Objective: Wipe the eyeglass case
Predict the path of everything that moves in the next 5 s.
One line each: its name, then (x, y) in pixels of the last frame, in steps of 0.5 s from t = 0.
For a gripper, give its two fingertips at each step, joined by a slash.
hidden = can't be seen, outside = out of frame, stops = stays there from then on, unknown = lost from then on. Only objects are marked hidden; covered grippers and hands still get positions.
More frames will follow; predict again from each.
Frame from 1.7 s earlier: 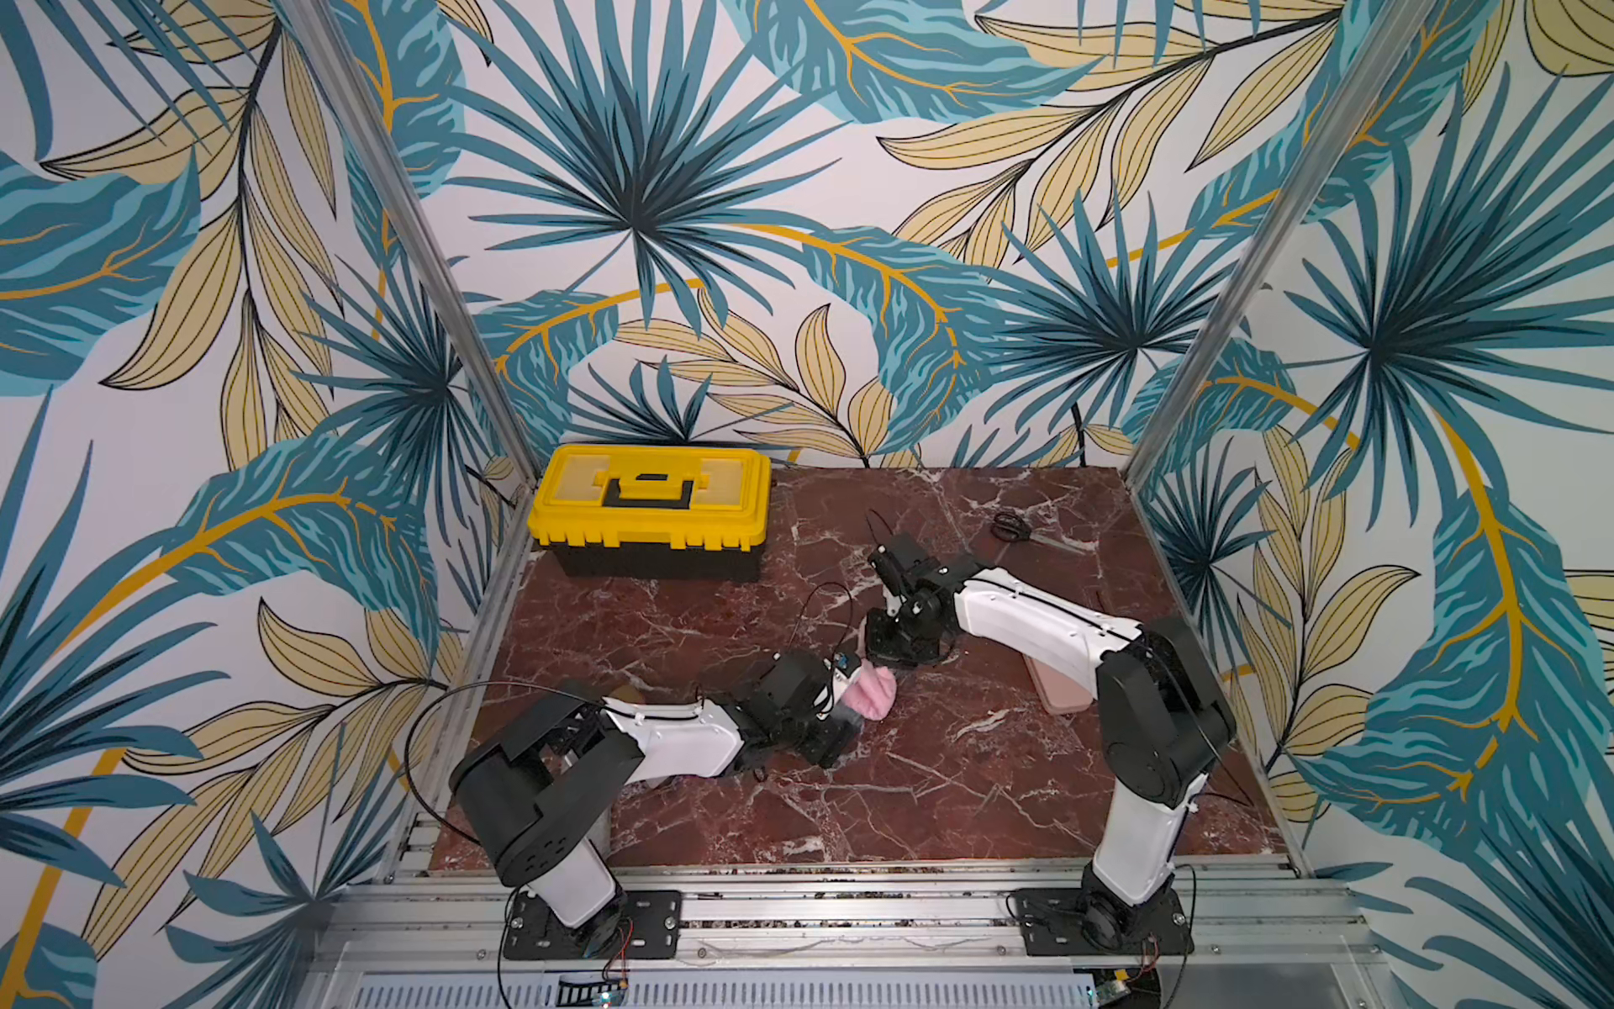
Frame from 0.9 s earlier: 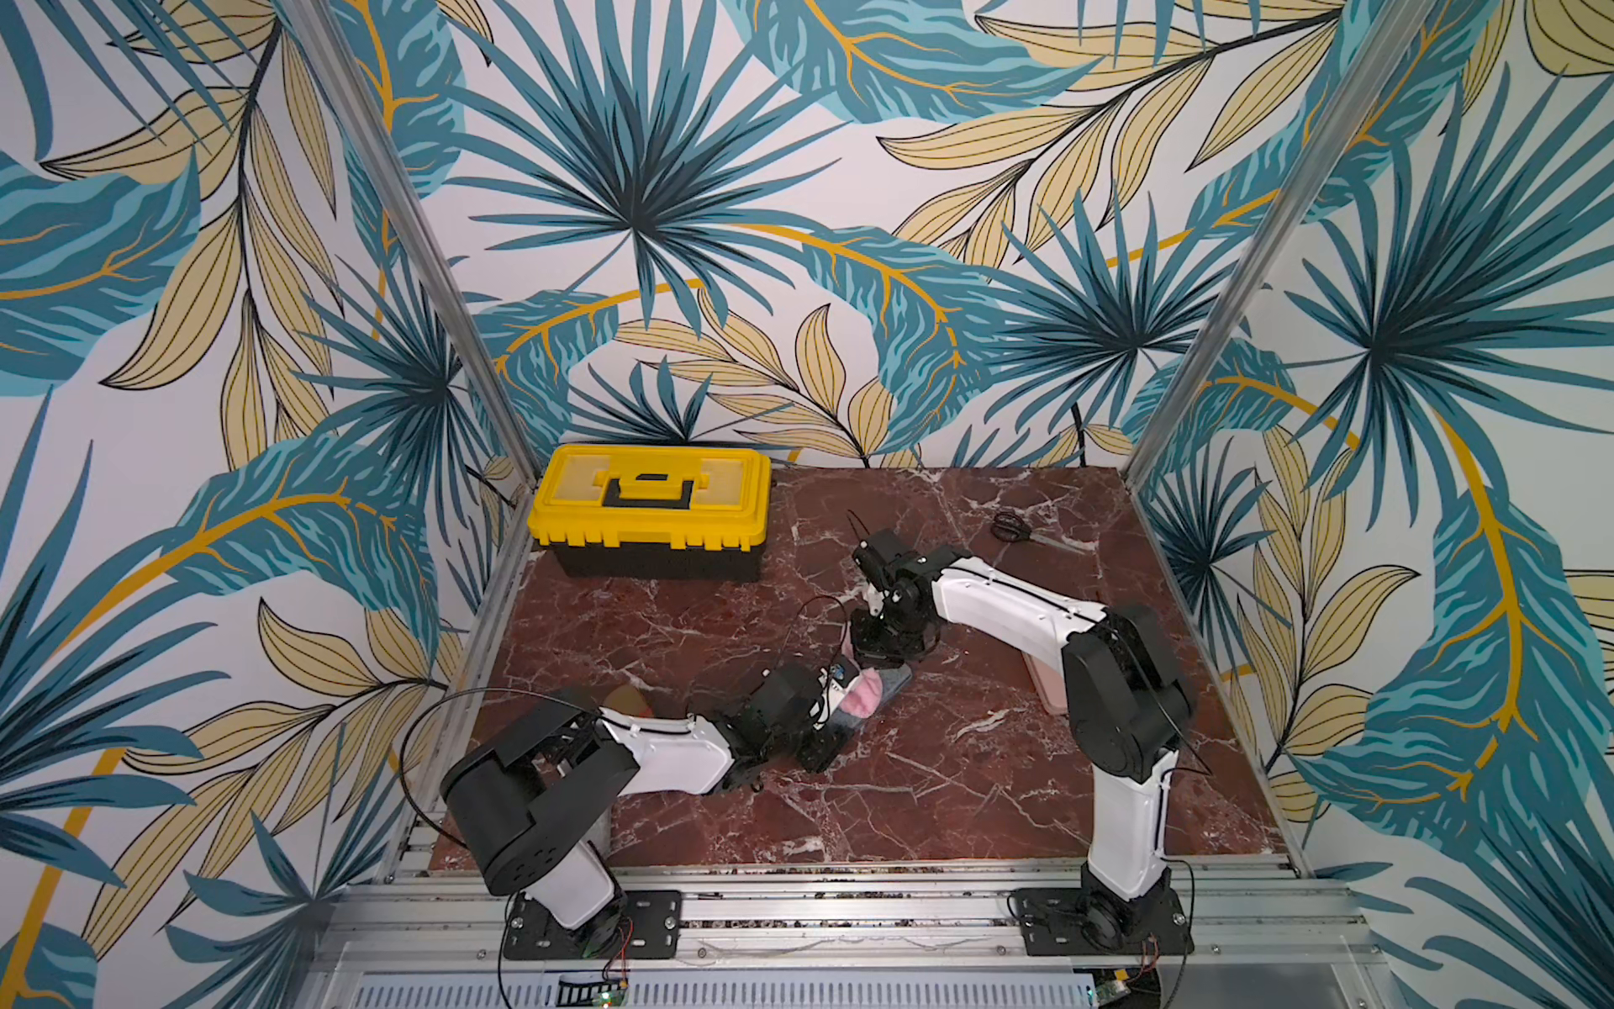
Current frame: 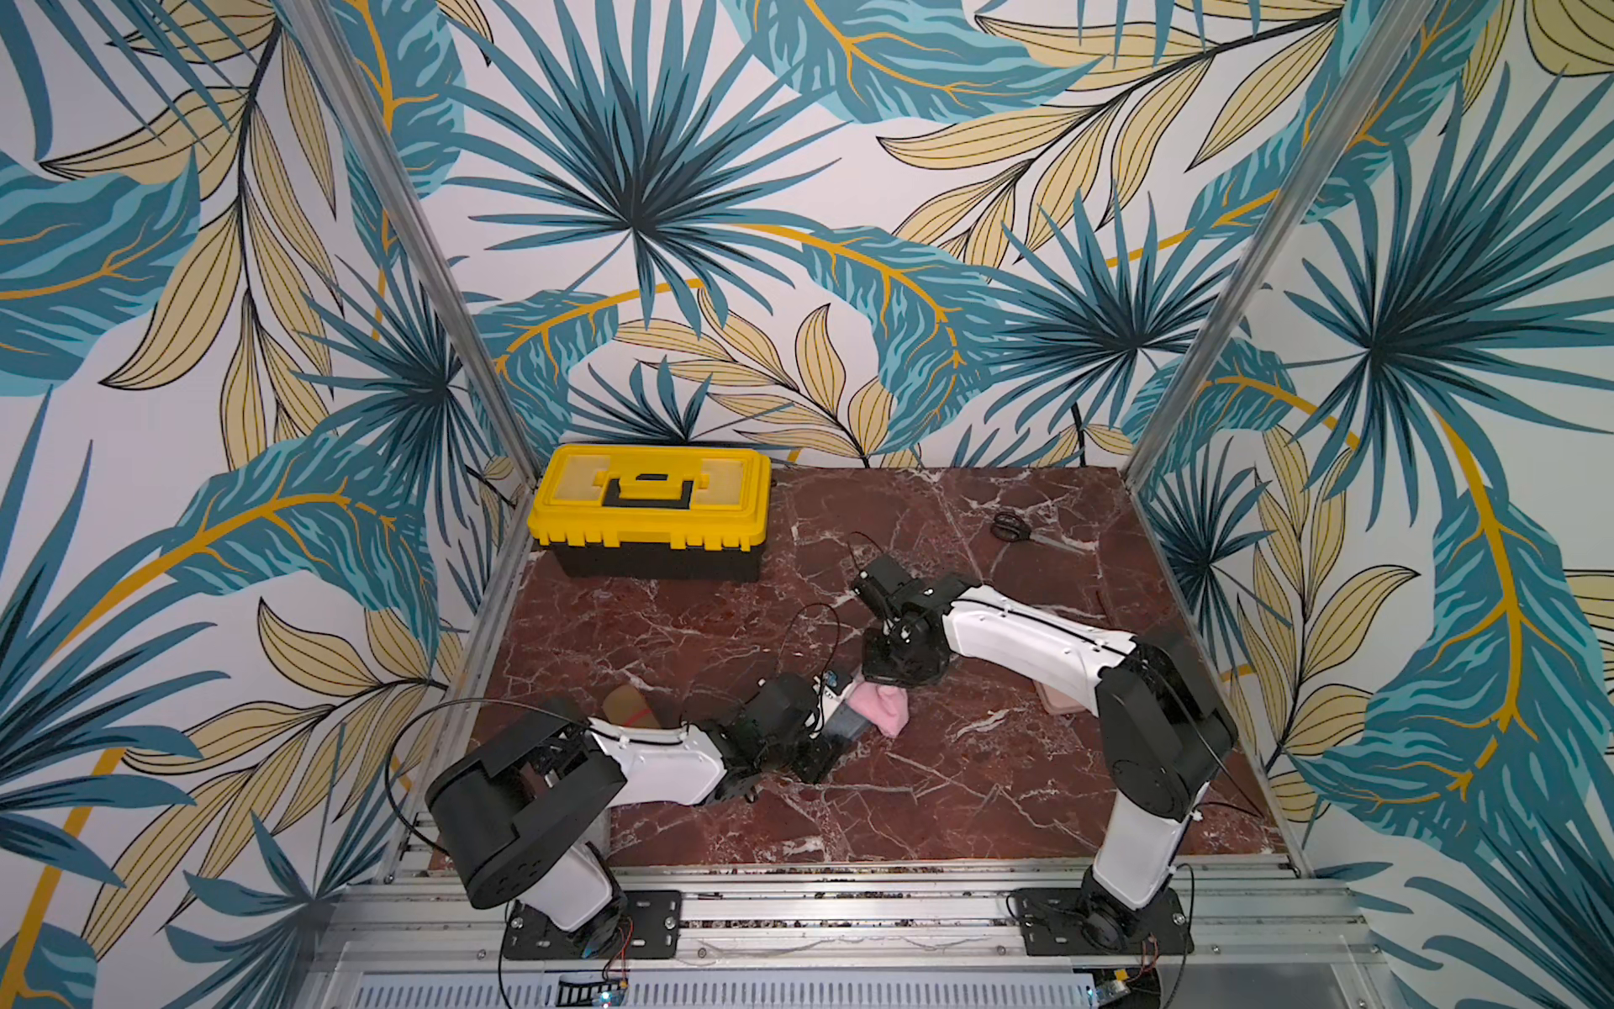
pink cloth: (878, 704) (867, 686) (860, 661) (842, 643) (842, 654) (870, 651) (876, 651) (893, 656) (888, 691) (898, 668) (857, 737)
robot's right gripper: (882, 677)/(887, 678) (875, 637)/(880, 638) (871, 627)/(876, 627) (844, 659)/(849, 658) (853, 660)/(858, 660) (837, 661)/(841, 660) (874, 640)/(879, 639) (912, 649)/(917, 650) (887, 700)/(892, 702) (903, 658)/(908, 660) (855, 722)/(860, 723)

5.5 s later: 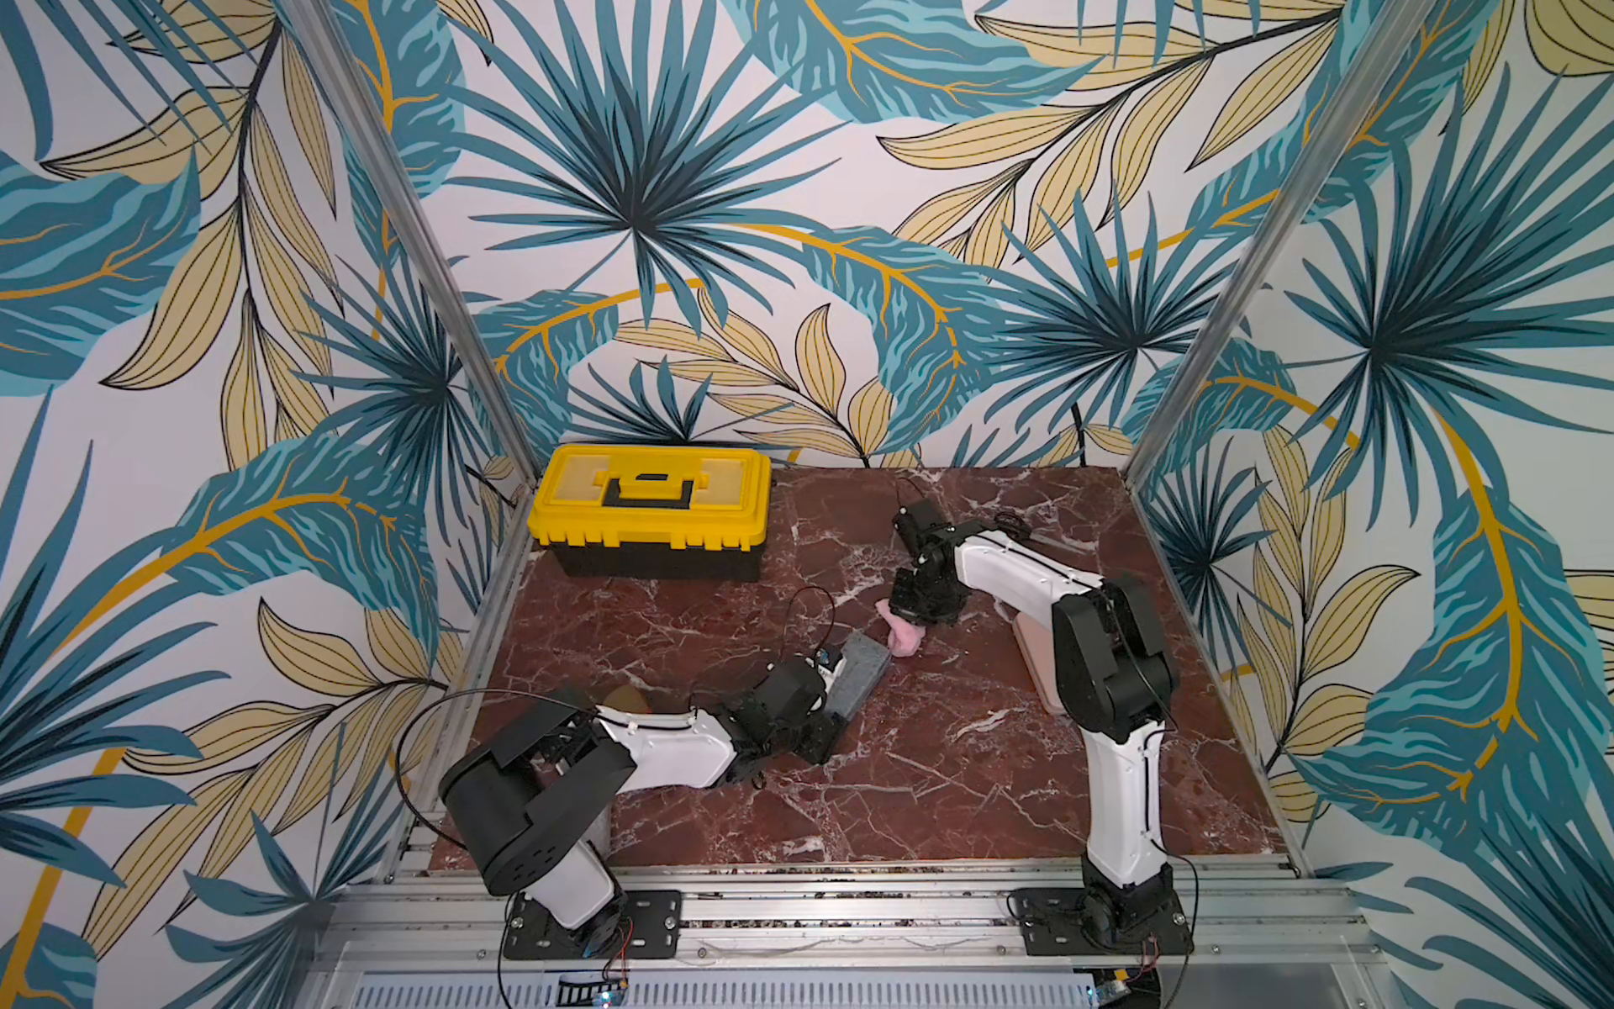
pink cloth: (900, 631) (888, 651) (897, 644) (935, 695) (919, 704) (925, 701) (888, 713) (920, 688) (885, 684) (818, 675) (804, 663)
robot's left gripper: (810, 703)/(845, 726) (822, 721)/(873, 748) (880, 709)/(928, 746) (814, 640)/(865, 673) (820, 693)/(864, 727) (809, 703)/(856, 747) (802, 719)/(838, 757) stops
robot's right gripper: (906, 619)/(911, 621) (920, 658)/(925, 659) (848, 634)/(853, 634) (940, 675)/(946, 676) (923, 691)/(929, 693) (929, 684)/(935, 685) (872, 703)/(877, 704) (913, 666)/(918, 665) (911, 641)/(917, 641) (833, 672)/(837, 671) (835, 673)/(839, 673)

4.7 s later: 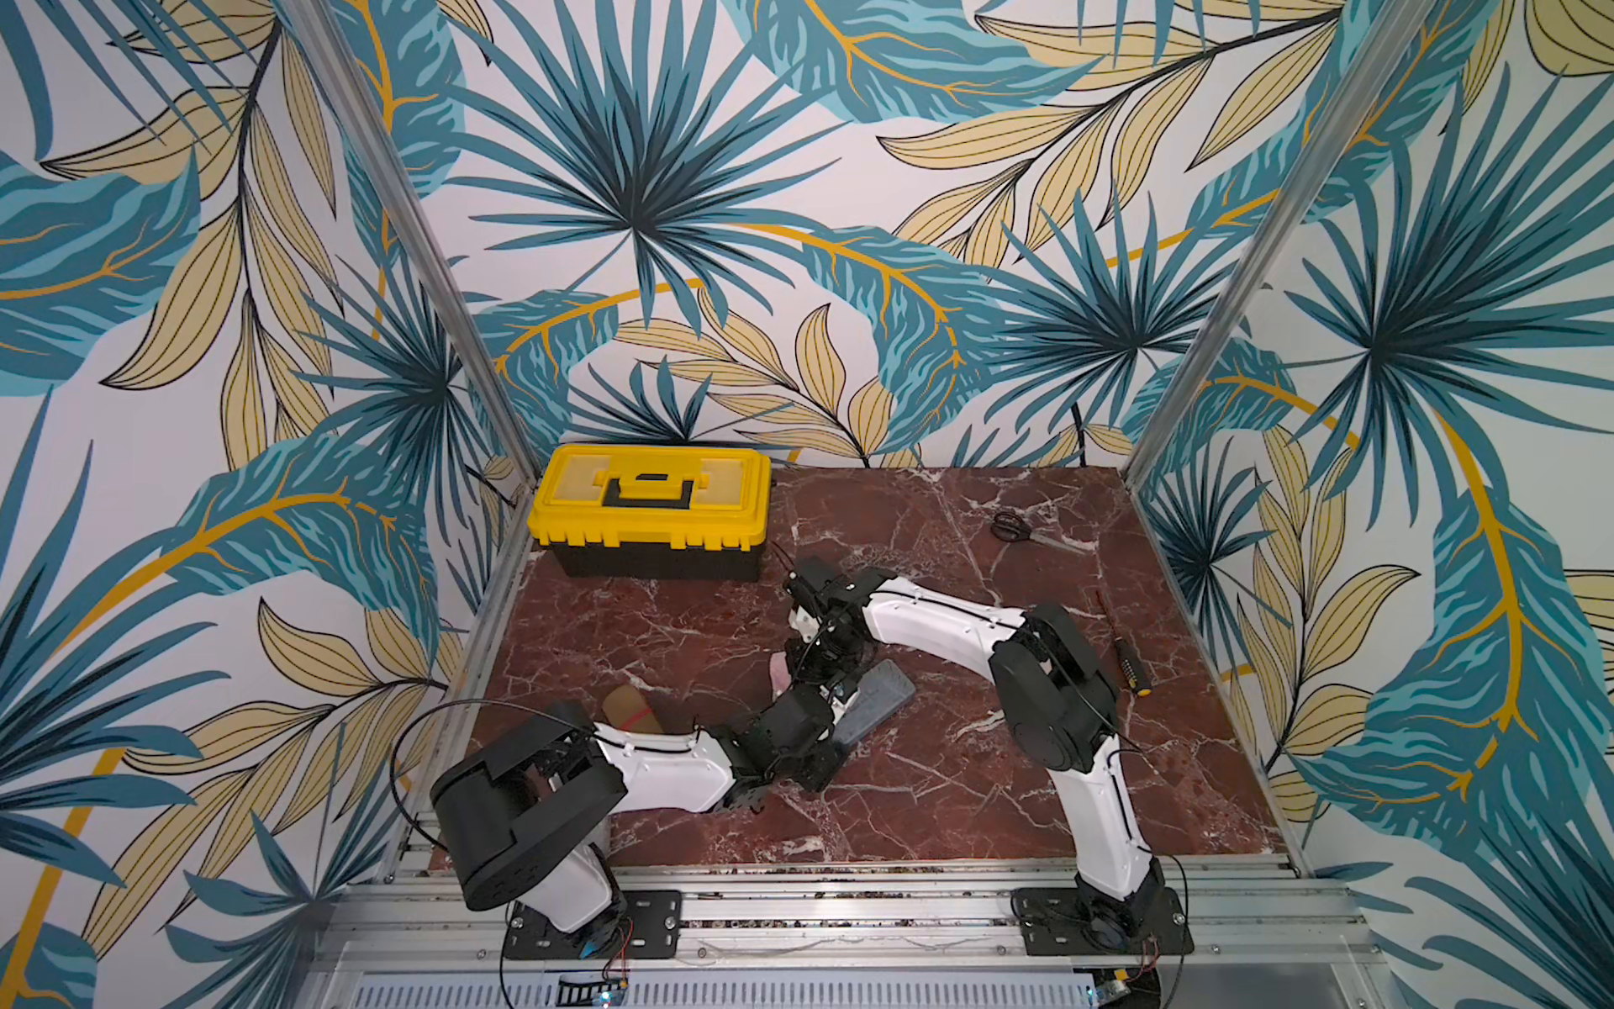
pink cloth: (787, 671) (820, 656) (868, 656) (892, 676) (887, 706) (891, 705) (903, 671) (888, 699) (939, 672) (925, 691) (893, 672)
robot's left gripper: (811, 717)/(843, 748) (812, 717)/(844, 747) (812, 719)/(845, 748) (807, 714)/(842, 741) (810, 713)/(845, 739) (812, 710)/(848, 733) (813, 710)/(849, 732) (818, 714)/(855, 735) (843, 753)/(872, 759) stops
robot's right gripper: (795, 696)/(800, 696) (825, 680)/(830, 679) (870, 653)/(874, 653) (909, 675)/(914, 675) (913, 671)/(917, 673) (859, 726)/(863, 729) (900, 657)/(905, 659) (889, 684)/(893, 687) (957, 677)/(961, 680) (928, 675)/(932, 679) (856, 736)/(859, 740)

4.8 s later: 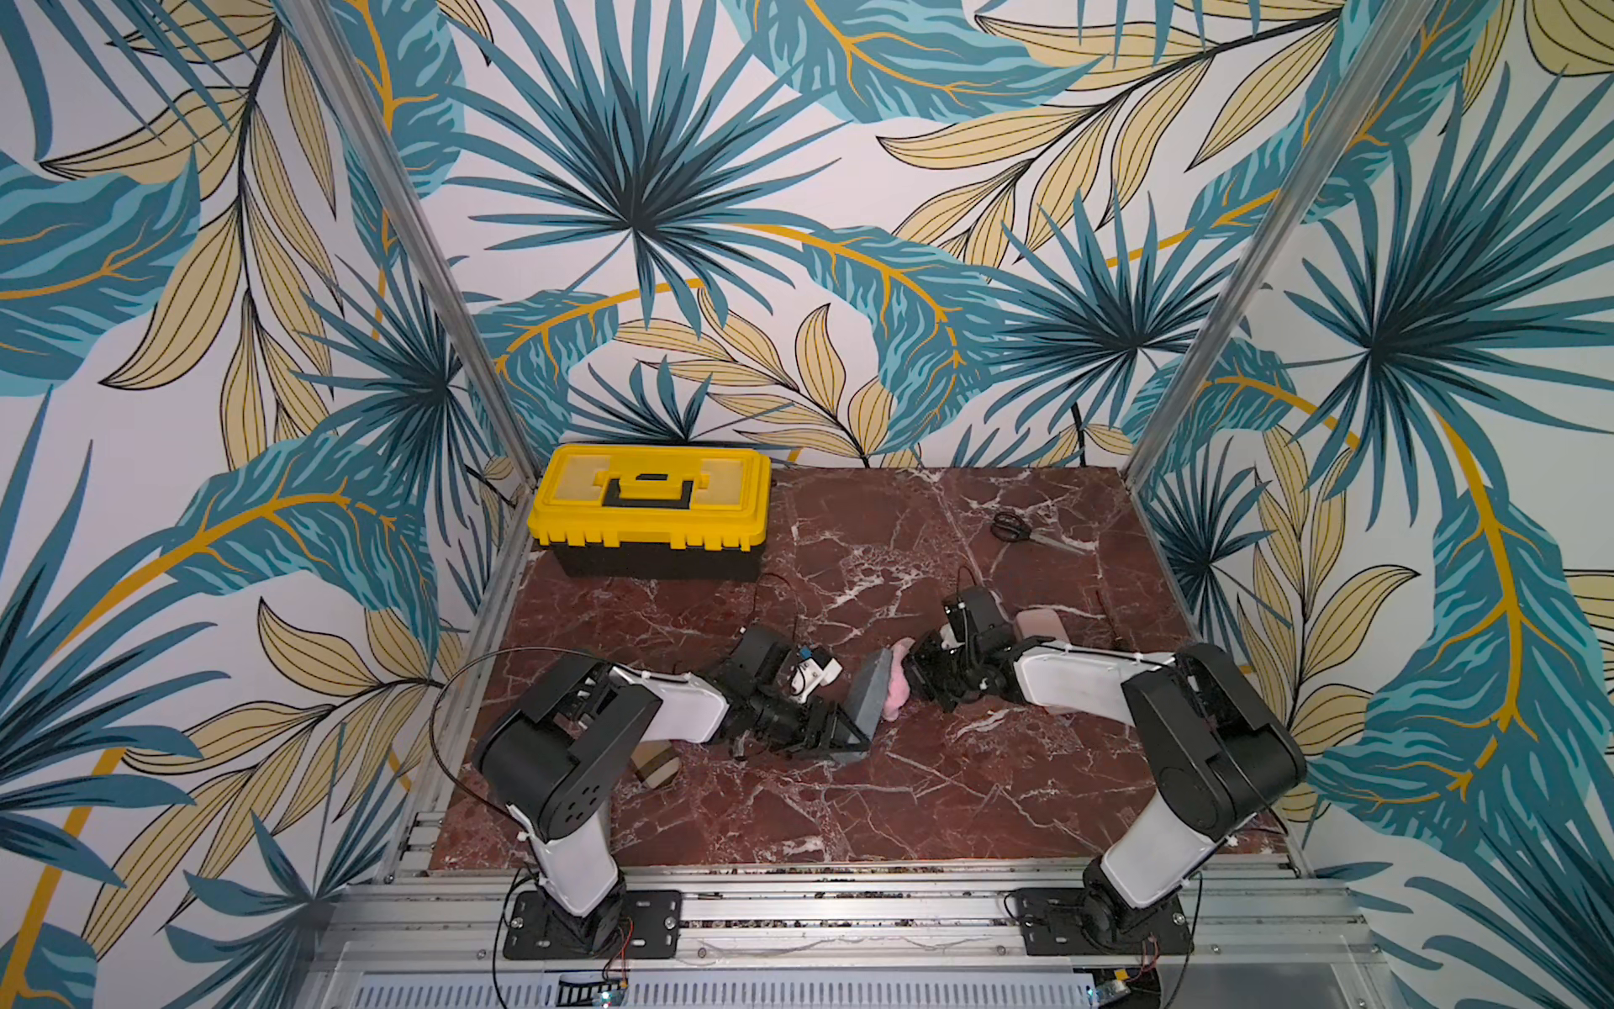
pink cloth: (898, 679) (887, 664) (870, 706) (865, 675) (893, 591) (1006, 593) (1056, 596) (1057, 598) (1047, 600) (953, 643) (913, 661)
blue-grey eyeglass case: (865, 704) (856, 697) (847, 695) (853, 699) (855, 710) (925, 669) (965, 668) (983, 676) stops
robot's left gripper: (842, 754)/(867, 747) (831, 737)/(857, 729) (834, 755)/(859, 746) (829, 736)/(855, 726) (845, 772)/(874, 765) (905, 714)/(945, 712) (944, 712)/(988, 712) (960, 723)/(1005, 720) (936, 713)/(1002, 712) (818, 676)/(888, 678) (707, 683)/(776, 670)
robot's right gripper: (891, 676)/(894, 680) (850, 716)/(853, 720) (866, 685)/(869, 689) (842, 723)/(844, 727) (879, 578)/(881, 581) (1010, 584)/(1014, 587) (1062, 594)/(1066, 598) (1058, 596)/(1061, 600) (1047, 600)/(1051, 604) (951, 635)/(955, 638) (911, 655)/(916, 657)

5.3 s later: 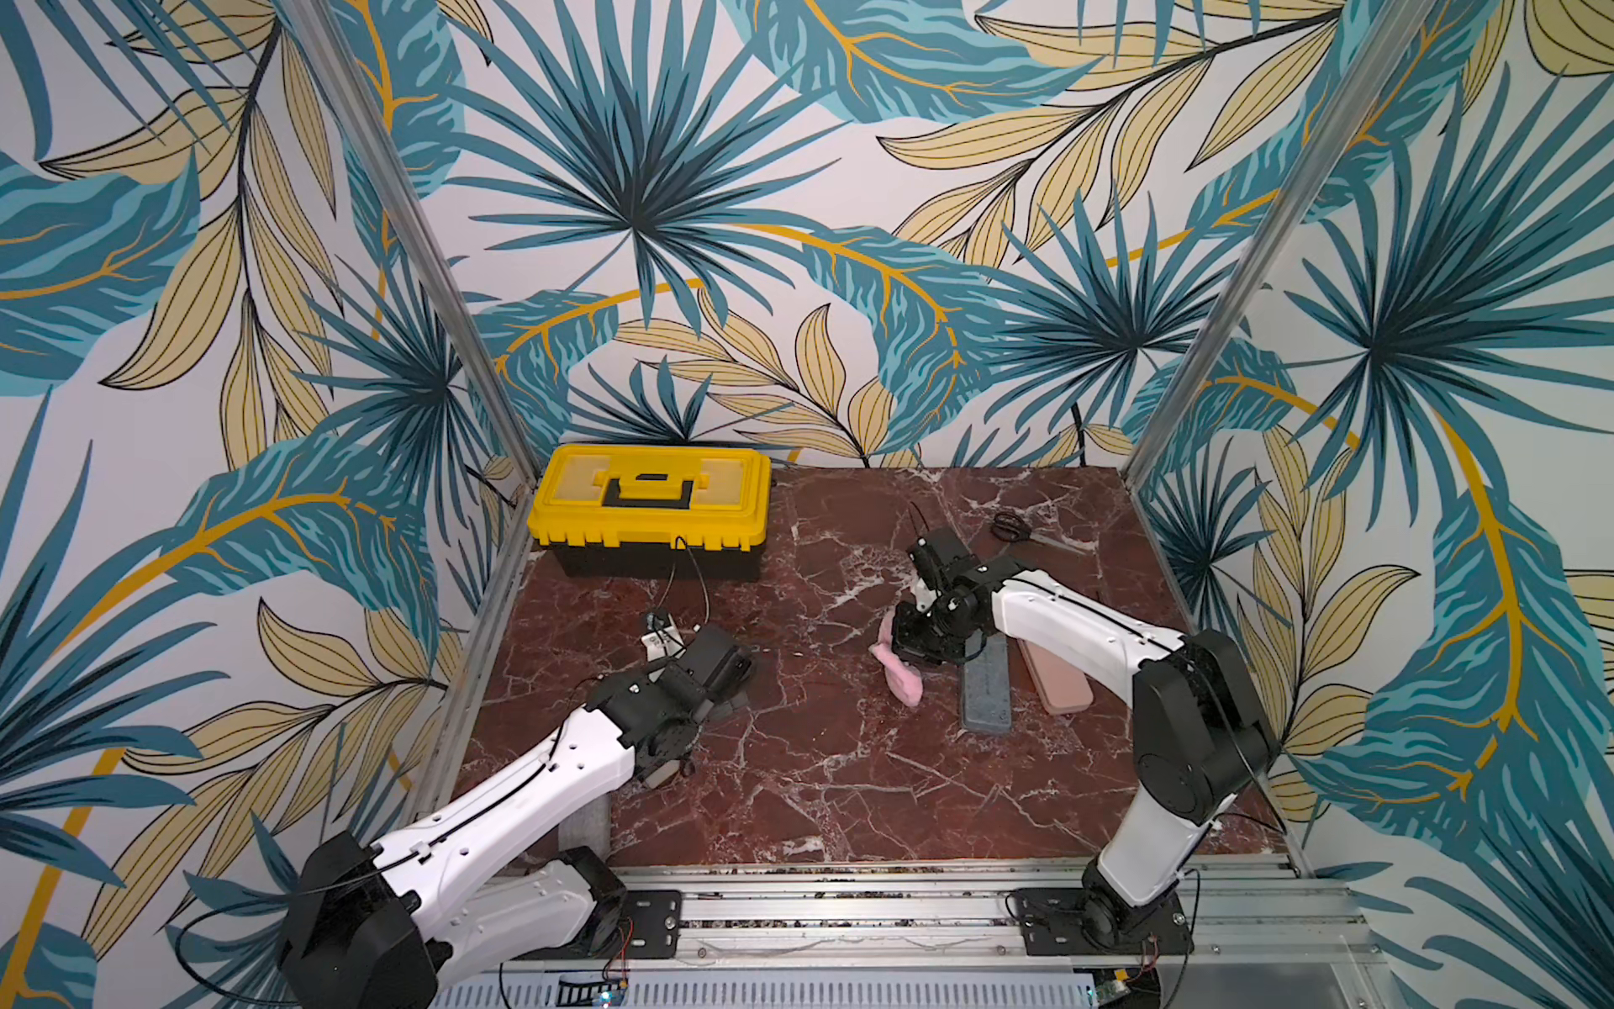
pink cloth: (898, 663) (890, 668) (883, 672) (878, 674) (879, 675) (924, 691) (935, 688) (882, 677) (847, 666) (829, 669) (873, 662)
brown eyeglass case with red stripe: (641, 734) (641, 734) (641, 734) (644, 734) (657, 727) (749, 700) (796, 689) (795, 689) (793, 694) (798, 704) (817, 704)
robot's left gripper: (656, 703)/(724, 677) (617, 763)/(678, 724) (622, 770)/(683, 731) (617, 772)/(675, 731) (637, 746)/(680, 719) (741, 699)/(781, 701) (772, 689)/(824, 709) (760, 708)/(804, 722) (772, 704)/(804, 717) (782, 712)/(813, 728) (786, 718)/(818, 737)
robot's right gripper: (895, 657)/(899, 658) (888, 659)/(893, 661) (882, 662)/(887, 664) (877, 666)/(882, 668) (877, 666)/(882, 668) (919, 689)/(924, 691) (959, 692)/(964, 693) (880, 668)/(885, 668) (806, 681)/(811, 682) (836, 644)/(841, 643) (876, 640)/(880, 640)

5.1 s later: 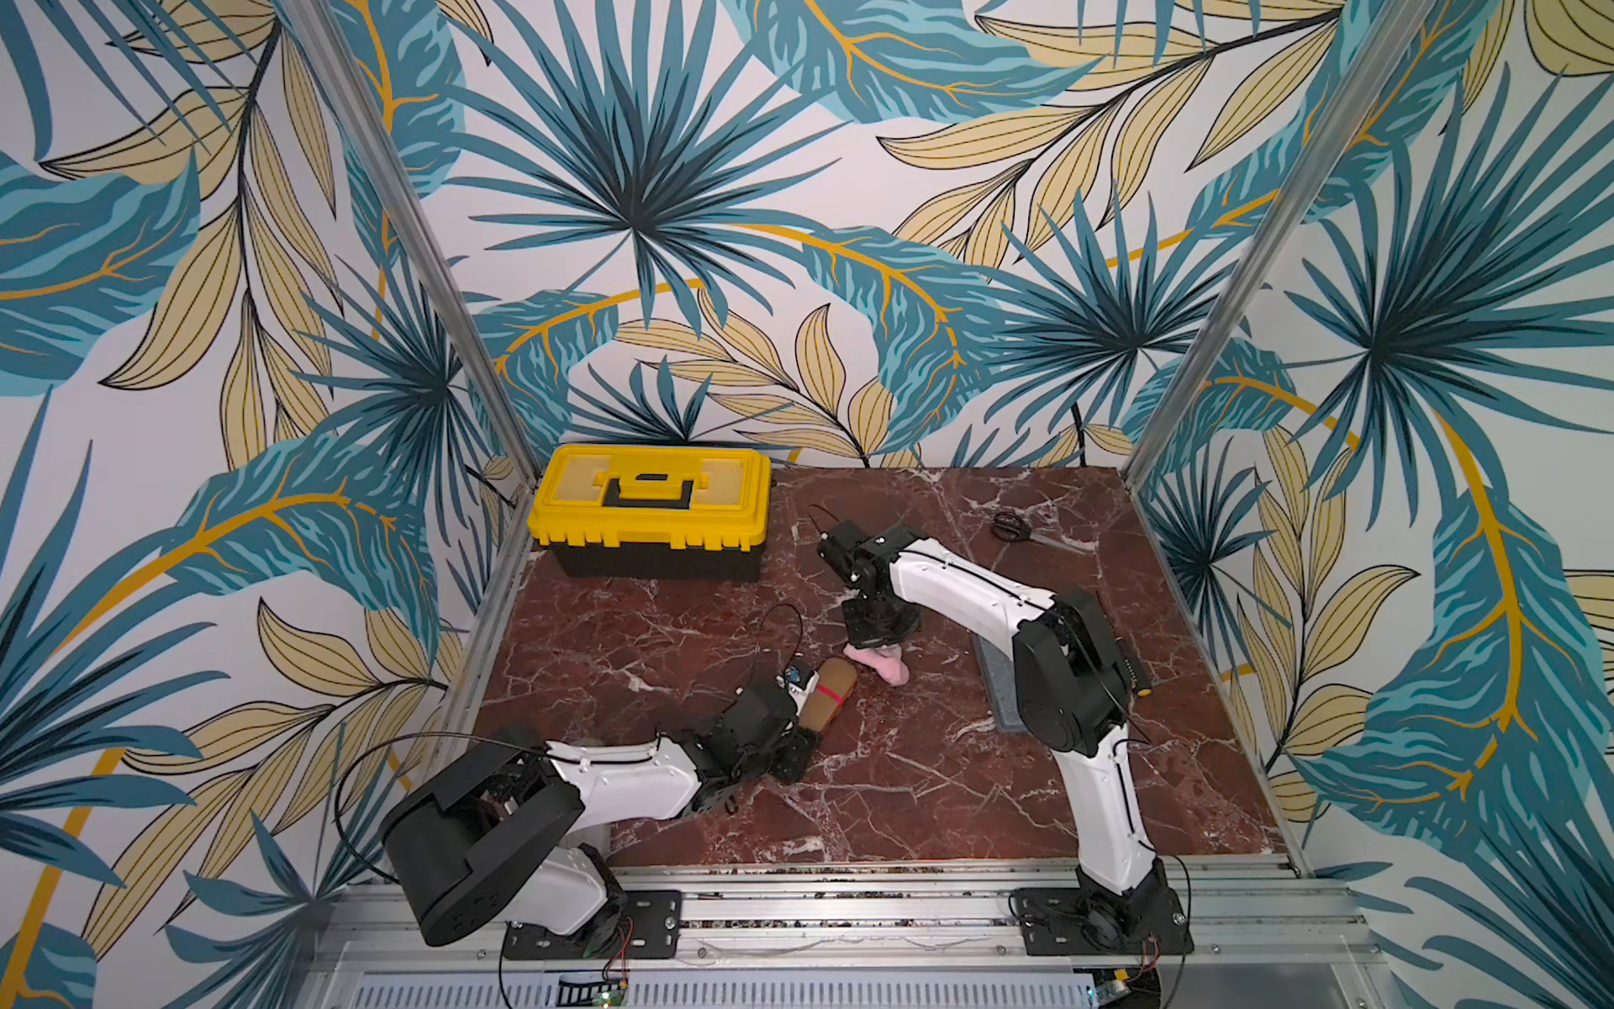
pink cloth: (880, 661) (840, 716) (857, 685) (843, 673) (818, 670) (789, 674) (807, 662) (854, 673) (852, 709) (844, 679) (835, 695)
robot's right gripper: (878, 641)/(883, 640) (840, 700)/(845, 701) (851, 659)/(856, 658) (871, 643)/(876, 641) (826, 667)/(831, 668) (813, 647)/(818, 646) (786, 690)/(791, 691) (871, 651)/(876, 649) (844, 690)/(849, 691) (827, 687)/(831, 689) (833, 709)/(838, 711)

